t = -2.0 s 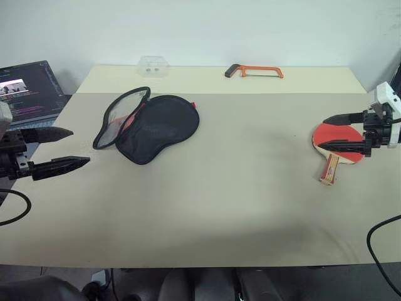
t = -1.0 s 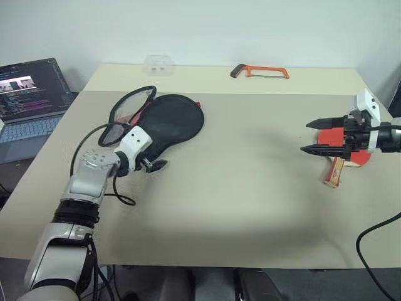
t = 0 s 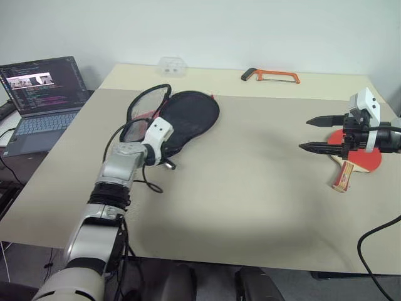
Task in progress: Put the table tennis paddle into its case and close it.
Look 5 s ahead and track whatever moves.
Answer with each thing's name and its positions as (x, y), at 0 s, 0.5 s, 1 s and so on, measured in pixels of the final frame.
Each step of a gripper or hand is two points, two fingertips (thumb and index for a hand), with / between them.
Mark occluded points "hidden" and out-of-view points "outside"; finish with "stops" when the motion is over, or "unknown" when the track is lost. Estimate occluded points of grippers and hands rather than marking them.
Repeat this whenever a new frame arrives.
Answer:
black and red paddle case: (172, 122) (209, 104) (229, 115) (231, 114) (234, 114) (234, 119) (233, 121) (237, 121) (238, 121) (244, 118) (243, 124)
left gripper: (170, 144)/(177, 149) (225, 128)/(230, 131) (244, 136)/(248, 139) (251, 133)/(255, 137) (259, 130)/(263, 134) (243, 122)/(259, 131) (224, 116)/(240, 125) (192, 120)/(207, 126) (198, 123)/(213, 130) (211, 129)/(218, 132) (211, 143)/(215, 145)
right gripper: (306, 122)/(299, 145) (303, 123)/(296, 146) (300, 124)/(294, 147) (298, 125)/(292, 149) (295, 124)/(289, 149) (292, 124)/(287, 149) (292, 122)/(287, 147) (297, 119)/(291, 143) stops

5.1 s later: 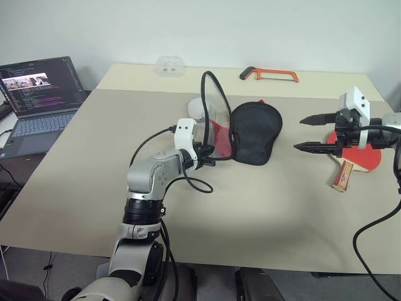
black and red paddle case: (242, 126) (244, 127) (248, 127) (256, 127) (259, 127) (248, 126) (245, 128) (241, 129) (237, 128) stops
left gripper: (210, 146)/(214, 148) (216, 148)/(220, 150) (225, 149)/(229, 151) (238, 151)/(243, 153) (247, 152)/(252, 155) (224, 145)/(235, 150) (213, 148)/(224, 161) (205, 151)/(217, 171) (210, 154)/(221, 175) (204, 155)/(217, 176) (204, 154)/(217, 175)
right gripper: (300, 122)/(293, 146) (300, 123)/(294, 147) (301, 124)/(295, 148) (302, 125)/(296, 149) (302, 126)/(297, 150) (307, 128)/(300, 149) (335, 135)/(319, 145) (358, 145)/(335, 145) (362, 164)/(338, 161) (357, 167)/(338, 164) (350, 168)/(336, 165)

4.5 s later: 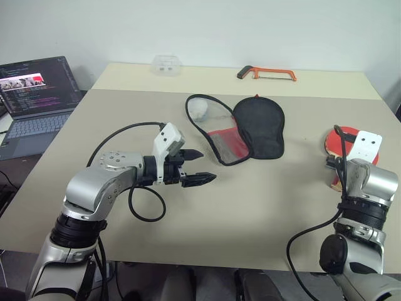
black and red paddle case: (237, 128) (235, 128) (232, 128) (231, 128) stops
red table tennis paddle: (350, 154) (347, 154) (344, 153) (327, 135) (310, 116) (271, 108) (250, 113) (247, 117) (248, 118) (250, 118) (252, 119)
white and grey plush keychain: (197, 109) (196, 109) (194, 110) (192, 110) (190, 109) stops
left gripper: (204, 155)/(217, 176) (204, 154)/(217, 175) (204, 154)/(218, 174) (204, 153)/(218, 173) (203, 152)/(217, 172) (202, 151)/(216, 171) (199, 153)/(215, 172) (198, 153)/(213, 173) (196, 153)/(212, 172) (194, 152)/(210, 170) (193, 149)/(209, 166)
right gripper: (357, 167)/(338, 164) (350, 168)/(336, 165) (343, 169)/(334, 167) (329, 153)/(319, 151) (314, 137)/(305, 135) (281, 129)/(271, 129) (261, 130)/(252, 131) (258, 132)/(247, 134) (261, 130)/(247, 130) (265, 127)/(247, 127) (274, 116)/(252, 118)

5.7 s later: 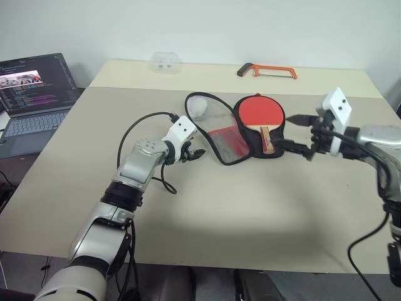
black and red paddle case: (237, 127) (247, 124) (257, 124) (260, 125) (260, 125) (257, 125) (249, 124) (247, 124) (246, 125) (242, 150) (239, 188)
red table tennis paddle: (262, 119) (265, 120) (264, 119) (260, 119) (260, 120) (257, 119) (250, 119) (247, 119) (247, 120) (242, 145) (239, 182)
white and grey plush keychain: (197, 108) (200, 107) (200, 108) (196, 109) (197, 110) (194, 110) (187, 110) (186, 111) (186, 111) (189, 113) (200, 135)
left gripper: (192, 137)/(206, 151) (214, 123)/(226, 133) (236, 125)/(248, 135) (239, 119)/(249, 129) (207, 122)/(219, 138) (193, 136)/(208, 157) (192, 138)/(208, 159) (192, 139)/(208, 160) (190, 138)/(207, 158) (193, 140)/(208, 162) (196, 144)/(210, 165)
right gripper: (286, 119)/(271, 142) (290, 121)/(276, 146) (310, 116)/(293, 140) (320, 120)/(301, 134) (290, 139)/(285, 145) (274, 142)/(278, 151) (259, 138)/(264, 148) (259, 142)/(261, 147) (255, 134)/(257, 139) (250, 163)/(250, 173) (249, 211)/(249, 220)

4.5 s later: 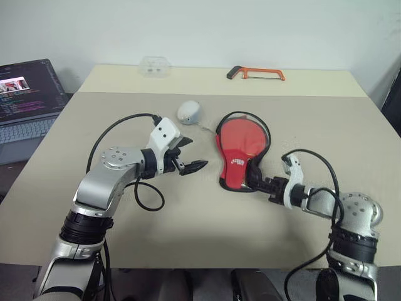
black and red paddle case: (242, 150) (239, 188) (237, 205) (240, 208) (243, 209) (244, 209) (241, 208) stops
red table tennis paddle: (242, 145) (239, 182) (236, 198) (240, 200) (242, 201) (243, 201) (241, 200) stops
white and grey plush keychain: (189, 113) (200, 135) (205, 144) (210, 144) (213, 144) (216, 144) (214, 144) (214, 139) (216, 131) (242, 130) (257, 141)
white handheld controller: hidden hidden hidden hidden hidden hidden hidden hidden (1, 105) (33, 132) (22, 169)
left gripper: (193, 140)/(208, 162) (196, 144)/(210, 165) (196, 145)/(210, 167) (195, 145)/(209, 167) (190, 130)/(206, 149) (201, 122)/(218, 139) (210, 132)/(224, 147) (212, 131)/(222, 143) (213, 125)/(221, 135) (241, 124)/(243, 135) (258, 135)/(256, 148)
right gripper: (250, 163)/(250, 173) (249, 211)/(249, 220) (248, 231)/(247, 242) (271, 229)/(265, 247) (254, 164)/(241, 187) (239, 165)/(223, 183) (232, 168)/(216, 184) (231, 166)/(215, 182) (231, 165)/(214, 183) (230, 171)/(212, 188) (229, 174)/(211, 191)
human hand on the left: outside outside outside outside outside outside outside outside outside (35, 170)/(71, 134) (8, 200)/(70, 158)

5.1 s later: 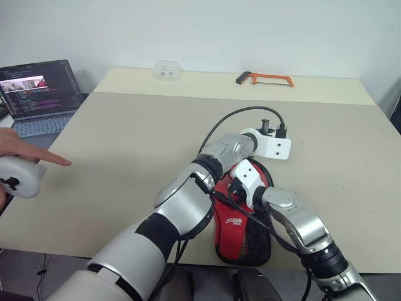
white and grey plush keychain: (259, 144) (250, 151) (252, 147) (253, 146) (255, 146) (257, 145) (256, 145) (256, 145) (273, 136) (295, 141) (312, 169)
white handheld controller: (18, 176) (1, 168) hidden hidden hidden hidden hidden hidden hidden hidden hidden
left gripper: (261, 138)/(258, 150) (252, 142)/(253, 159) (249, 138)/(262, 155) (243, 149)/(256, 168) (236, 160)/(250, 182) (240, 168)/(255, 191) (238, 164)/(253, 187) (237, 163)/(252, 185) (238, 162)/(252, 184) stops
right gripper: (229, 175)/(211, 192) (225, 175)/(207, 192) (228, 172)/(212, 189) (240, 154)/(227, 173) (252, 135)/(241, 158) (256, 127)/(245, 145) (254, 135)/(243, 152) (254, 136)/(247, 148) (271, 127)/(264, 138) (293, 132)/(287, 143) (310, 161)/(306, 172)
human hand on the left: (1, 207)/(70, 164) (0, 189)/(39, 152) outside outside outside outside outside outside outside outside outside

